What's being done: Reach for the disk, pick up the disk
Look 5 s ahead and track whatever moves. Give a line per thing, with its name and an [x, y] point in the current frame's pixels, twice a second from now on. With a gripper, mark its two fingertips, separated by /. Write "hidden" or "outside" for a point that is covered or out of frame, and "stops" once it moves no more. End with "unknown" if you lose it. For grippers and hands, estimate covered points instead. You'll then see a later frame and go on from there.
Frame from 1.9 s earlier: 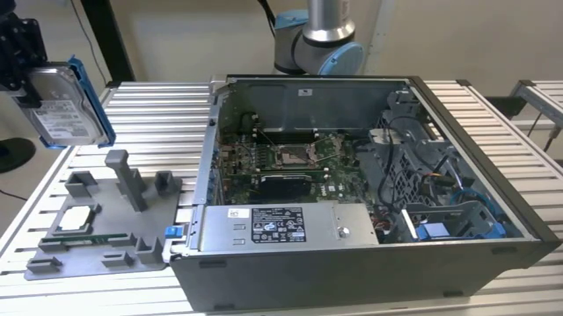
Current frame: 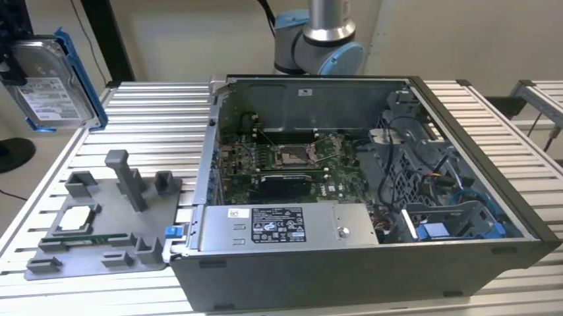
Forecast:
hard disk in blue caddy: [47, 84] [41, 73] [35, 61] [29, 47] [26, 43] [27, 41] [34, 41] [40, 41] [49, 41] [62, 41] [76, 41]
black robot gripper: [15, 83]/[24, 76] [7, 71]/[16, 65] [0, 59]/[9, 53] [0, 45]/[1, 40] [0, 40]/[0, 35] [1, 38]/[1, 32] [3, 37]/[7, 32] [6, 37]/[13, 32] [11, 37]/[20, 32] [25, 38]/[34, 32] [40, 38]/[49, 32]

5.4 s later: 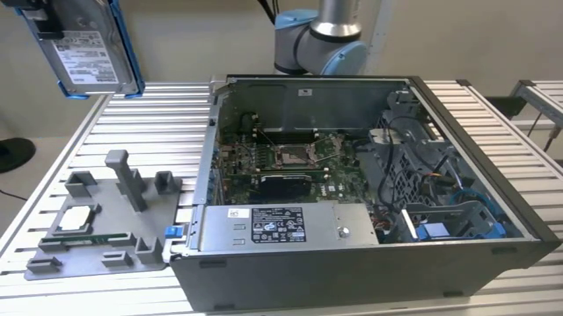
hard disk in blue caddy: [87, 41] [101, 41] [115, 41] [129, 41] [143, 41] [157, 41] [170, 41] [184, 41] [198, 41] [213, 41] [229, 41]
black robot gripper: [52, 38]/[60, 32] [67, 38]/[74, 32] [82, 38]/[88, 32] [97, 38]/[102, 33] [111, 39]/[117, 33] [127, 39]/[132, 33] [142, 39]/[147, 33] [157, 39]/[162, 33] [173, 39]/[177, 33] [189, 39]/[193, 33] [207, 39]/[210, 33]

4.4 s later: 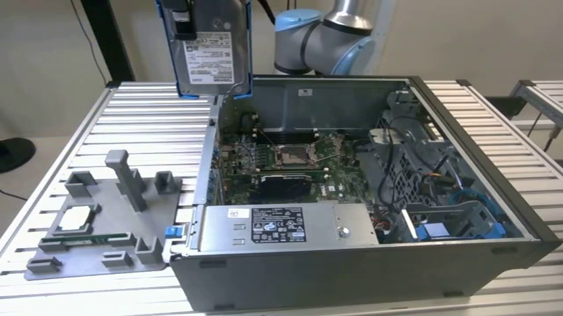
hard disk in blue caddy: [209, 41] [226, 41] [243, 41] [259, 41] [276, 41] [293, 42] [309, 42] [325, 42] [340, 42] [355, 42] [369, 42]
black robot gripper: [186, 39]/[189, 33] [204, 39]/[207, 33] [222, 39]/[224, 34] [239, 39]/[241, 34] [256, 39]/[257, 34] [273, 39]/[273, 34] [289, 39]/[289, 34] [306, 39]/[305, 34] [322, 40]/[320, 34] [337, 40]/[335, 35] [352, 40]/[349, 35]

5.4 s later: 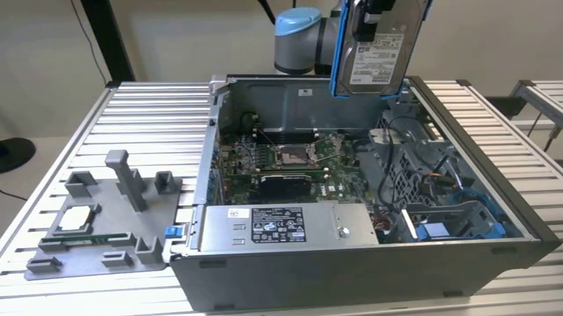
hard disk in blue caddy: [380, 42] [392, 42] [403, 42] [409, 43] [411, 43] [412, 44] [413, 44] [415, 48] [419, 52] [424, 57] [429, 62]
black robot gripper: [363, 40]/[361, 35] [376, 40]/[373, 35] [387, 40]/[384, 35] [393, 41]/[389, 36] [396, 41]/[392, 36] [396, 42]/[392, 37] [397, 42]/[392, 37] [399, 45]/[395, 39] [402, 48]/[398, 42] [407, 54]/[403, 47] [413, 60]/[408, 54]

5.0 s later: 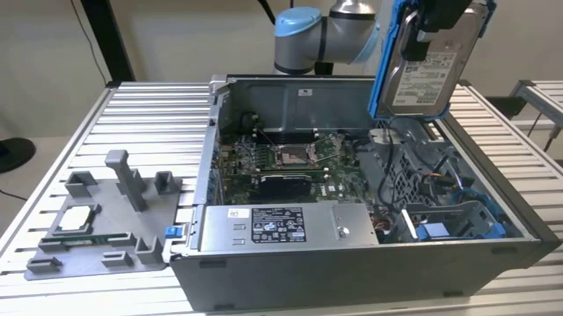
hard disk in blue caddy: [429, 62] [434, 67] [439, 72] [444, 76] [449, 80] [454, 84] [459, 88] [465, 94] [470, 101] [476, 107] [480, 111]
black robot gripper: [413, 60]/[408, 54] [418, 65]/[413, 58] [423, 70]/[417, 63] [427, 74]/[422, 67] [430, 78]/[425, 71] [435, 83]/[429, 75] [439, 88]/[433, 80] [445, 95]/[439, 87] [451, 102]/[445, 93] [457, 109]/[450, 100] [461, 113]/[454, 104]

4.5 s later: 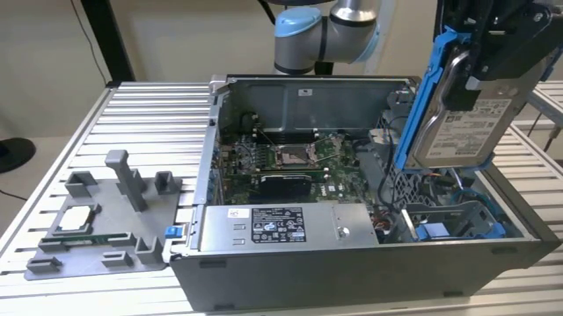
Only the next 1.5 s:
hard disk in blue caddy: [476, 107] [480, 111] [484, 115] [488, 118]
black robot gripper: [457, 109]/[450, 100] [461, 113]/[454, 104] [465, 118]/[457, 108] [469, 122]/[461, 112]

